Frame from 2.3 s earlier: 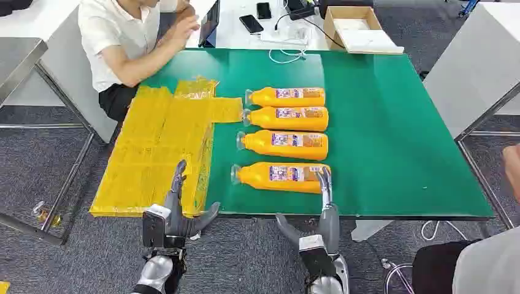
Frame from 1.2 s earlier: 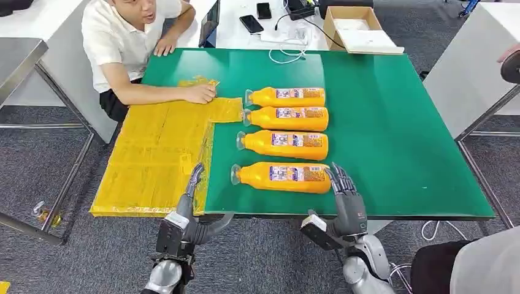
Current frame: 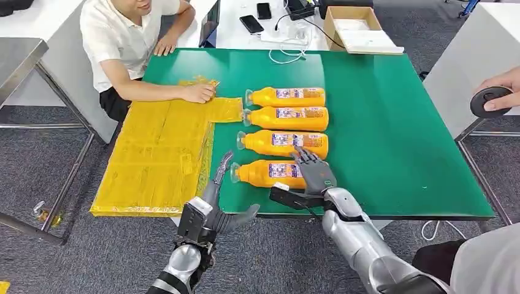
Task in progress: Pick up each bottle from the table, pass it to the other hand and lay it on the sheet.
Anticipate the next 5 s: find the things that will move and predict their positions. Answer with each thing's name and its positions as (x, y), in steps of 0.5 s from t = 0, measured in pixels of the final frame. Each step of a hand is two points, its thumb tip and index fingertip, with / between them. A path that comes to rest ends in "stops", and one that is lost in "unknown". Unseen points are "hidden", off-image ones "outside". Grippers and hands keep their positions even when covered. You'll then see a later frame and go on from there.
orange bottle: (283, 175) (283, 175) (284, 173) (284, 171) (280, 168) (255, 174) (232, 182) (219, 187) (206, 192) (201, 192) (210, 199)
left robot hand: (258, 206)/(231, 152) (258, 204)/(231, 149) (258, 204)/(232, 149) (256, 200)/(228, 147) (241, 197)/(211, 150) (234, 201)/(213, 166) (238, 207)/(219, 177) (233, 208)/(213, 169) (219, 207)/(201, 154) (215, 206)/(204, 168) (224, 209)/(210, 179)
right robot hand: (284, 193)/(292, 153) (283, 192)/(288, 153) (288, 188)/(290, 158) (288, 187)/(291, 158) (290, 190)/(296, 160) (269, 199)/(272, 164) (247, 207)/(247, 168) (235, 213)/(232, 172) (222, 220)/(217, 177) (217, 222)/(212, 178) (219, 241)/(222, 184)
operator's right hand: (486, 106)/(474, 92) (484, 113)/(481, 95) (485, 127)/(487, 108) (505, 97)/(512, 116) outside outside outside outside outside outside outside

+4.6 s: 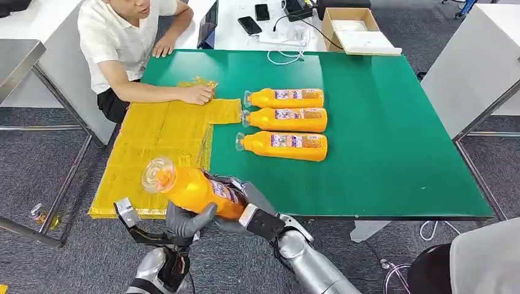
orange bottle: (201, 192) (213, 201) (179, 175) (172, 167) (175, 169) stops
orange bottle: (284, 145) (284, 145) (284, 145) (284, 145) (284, 145) (284, 145) (284, 145) (284, 145) (284, 145) (287, 156) (290, 167)
left robot hand: (214, 205)/(205, 172) (226, 210)/(211, 180) (190, 189)/(167, 158) (189, 185)/(172, 149) (198, 185)/(187, 150) (198, 182)/(187, 151) (202, 183)/(191, 148) (206, 185)/(196, 144) (210, 186)/(201, 141) (195, 180)/(172, 134) (179, 174)/(144, 128)
right robot hand: (217, 222)/(212, 178) (219, 245)/(225, 185) (252, 252)/(257, 184) (264, 251)/(262, 180) (259, 247)/(253, 178) (252, 246)/(247, 181) (253, 244)/(249, 181) (256, 240)/(253, 180) (258, 237)/(257, 179) (258, 244)/(262, 185) (258, 250)/(267, 191)
human hand (white-shirted man) on the left: (206, 88)/(213, 93) (206, 88)/(213, 93) (206, 88)/(213, 93) (206, 88)/(213, 93) (206, 88)/(212, 94) (205, 89)/(211, 94) (205, 89)/(212, 94) (206, 89)/(212, 94) (206, 89)/(213, 94) (221, 111)/(229, 120) (235, 134)/(245, 145)
operator's left hand with red bracelet: outside outside (479, 63)/(453, 63) (440, 74)/(416, 76) (414, 86)/(392, 91) (414, 94)/(394, 101) (444, 85)/(425, 91) (480, 71)/(463, 77) (517, 57)/(501, 62) outside outside

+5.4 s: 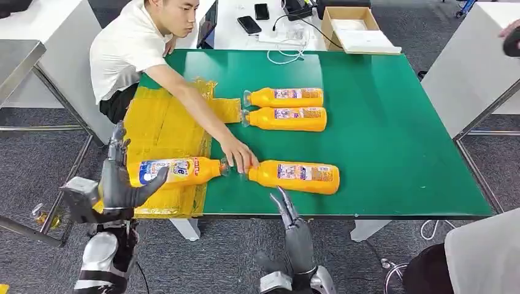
orange bottle: (176, 173) (169, 153) (170, 119) (180, 76) stops
orange bottle: (292, 175) (292, 175) (292, 175) (292, 175) (292, 170) (292, 166) (289, 166) (277, 170) (279, 161) (257, 160) (213, 178)
left robot hand: (167, 169)/(121, 123) (183, 181)/(145, 133) (196, 187)/(161, 139) (202, 181)/(167, 135) (210, 180)/(180, 132) (216, 179)/(189, 130) (215, 182)/(187, 132) (210, 194)/(184, 144) (203, 203)/(178, 154) (201, 208)/(179, 159) (203, 210)/(187, 155)
right robot hand: (258, 256)/(271, 195) (295, 223)/(308, 175) (315, 202)/(324, 161) (308, 199)/(311, 158) (314, 192)/(318, 158) (319, 186)/(323, 158) (315, 191)/(320, 161) (298, 200)/(307, 166) (294, 196)/(309, 161) (275, 198)/(290, 159) (241, 213)/(248, 169)
human hand (white-shirted man) on the left: (246, 152)/(258, 166) (216, 140)/(218, 157) (197, 108)/(196, 128) (204, 56)/(210, 71) (205, 82)/(212, 92) (205, 103)/(213, 109) stops
operator's right hand: (518, 45)/(500, 34) (492, 62)/(471, 52) (466, 76)/(449, 64) (440, 84)/(435, 67) (431, 89)/(428, 74) (426, 90)/(426, 75) (447, 71)/(448, 61) (484, 52)/(465, 59) (507, 51)/(493, 59) outside outside

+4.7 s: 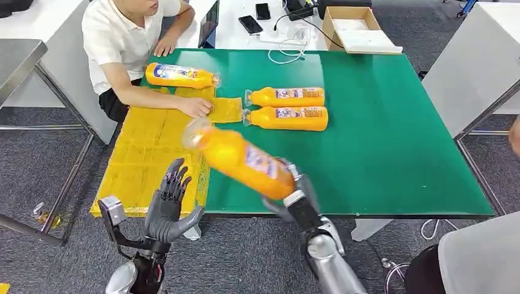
orange bottle: (242, 162) (193, 189) (180, 197) (180, 198) (177, 196) (171, 187) (151, 177) (164, 170) (182, 169) stops
left robot hand: (201, 209)/(181, 159) (204, 211)/(191, 153) (205, 212)/(196, 158) (204, 212)/(197, 171) (201, 208)/(190, 170) (193, 198)/(181, 164) (179, 187)/(152, 162) (183, 182)/(152, 154) (194, 181)/(184, 151) (195, 178)/(188, 149) (205, 180)/(192, 144)
right robot hand: (264, 200)/(276, 159) (226, 222)/(230, 175) (218, 230)/(218, 182) (214, 231)/(217, 183) (214, 233)/(220, 183) (220, 234)/(227, 175) (253, 223)/(256, 168) (276, 212)/(277, 163) (273, 210)/(273, 161) (269, 210)/(266, 162) (263, 206)/(262, 162)
operator's left hand with red bracelet: (519, 123)/(512, 133) outside outside outside outside outside (519, 119)/(513, 123) (484, 91)/(456, 96) (422, 86)/(398, 91) (409, 98)/(388, 105) (427, 85)/(405, 93)

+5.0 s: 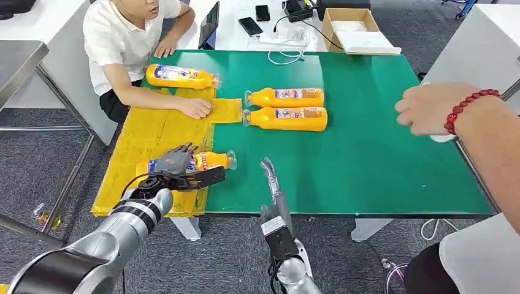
orange bottle: (184, 166) (186, 169) (186, 169) (186, 169) (186, 169) (186, 169) (176, 150) (181, 97) stops
orange bottle: (287, 119) (287, 119) (287, 119) (287, 119) (297, 138) (293, 171) stops
left robot hand: (205, 180)/(192, 144) (207, 184)/(205, 141) (207, 178)/(193, 133) (181, 175)/(155, 132) (163, 195)/(128, 150) (176, 210)/(131, 164) (176, 212)/(125, 169) (185, 211)/(135, 161) (207, 207)/(164, 153) (213, 207)/(172, 154) (214, 203)/(174, 152)
right robot hand: (263, 206)/(262, 162) (264, 208)/(264, 164) (271, 212)/(271, 169) (294, 216)/(301, 166) (319, 204)/(373, 165) (323, 205)/(385, 179) (323, 214)/(386, 186) (321, 210)/(383, 180) (288, 208)/(323, 164) (291, 207)/(319, 165) (293, 202)/(314, 161)
human hand (white-shirted man) on the left: (205, 101)/(211, 107) (206, 101)/(214, 107) (206, 100)/(212, 106) (240, 102)/(241, 113) (260, 128)/(262, 140) (255, 153)/(256, 167) (205, 141)/(205, 155) (206, 91)/(206, 103) (191, 121)/(197, 126) stops
operator's left hand with red bracelet: (427, 85)/(405, 93) (487, 54)/(459, 58) (518, 45)/(500, 53) outside outside outside outside outside outside outside outside

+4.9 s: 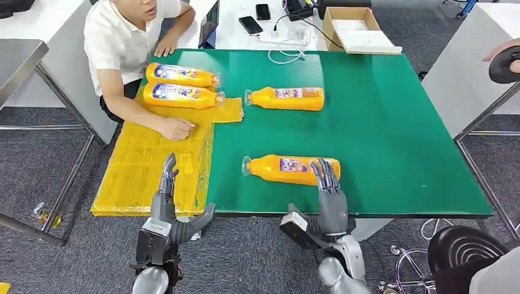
orange bottle: (293, 171) (293, 171) (293, 171) (293, 169) (293, 165) (288, 162) (261, 158) (224, 168) (199, 176) (192, 181) (190, 187)
left robot hand: (213, 205)/(173, 153) (216, 199)/(178, 147) (220, 197)/(185, 145) (221, 194)/(189, 143) (222, 189)/(191, 138) (218, 188)/(187, 138) (207, 202)/(175, 151) (203, 209)/(174, 161) (202, 208)/(174, 166) (203, 208)/(178, 167) (205, 211)/(182, 163)
right robot hand: (291, 205)/(313, 163) (299, 190)/(316, 150) (303, 184)/(318, 149) (310, 182)/(319, 147) (315, 181)/(319, 151) (312, 181)/(317, 154) (280, 188)/(290, 156) (245, 199)/(255, 161) (221, 208)/(229, 165) (211, 217)/(219, 173) (211, 222)/(217, 179)
operator's right hand: (511, 67)/(483, 59) (495, 78)/(473, 72) (487, 80)/(472, 69) (470, 90)/(463, 75) (462, 107)/(455, 91) (506, 81)/(494, 79) outside outside outside outside outside

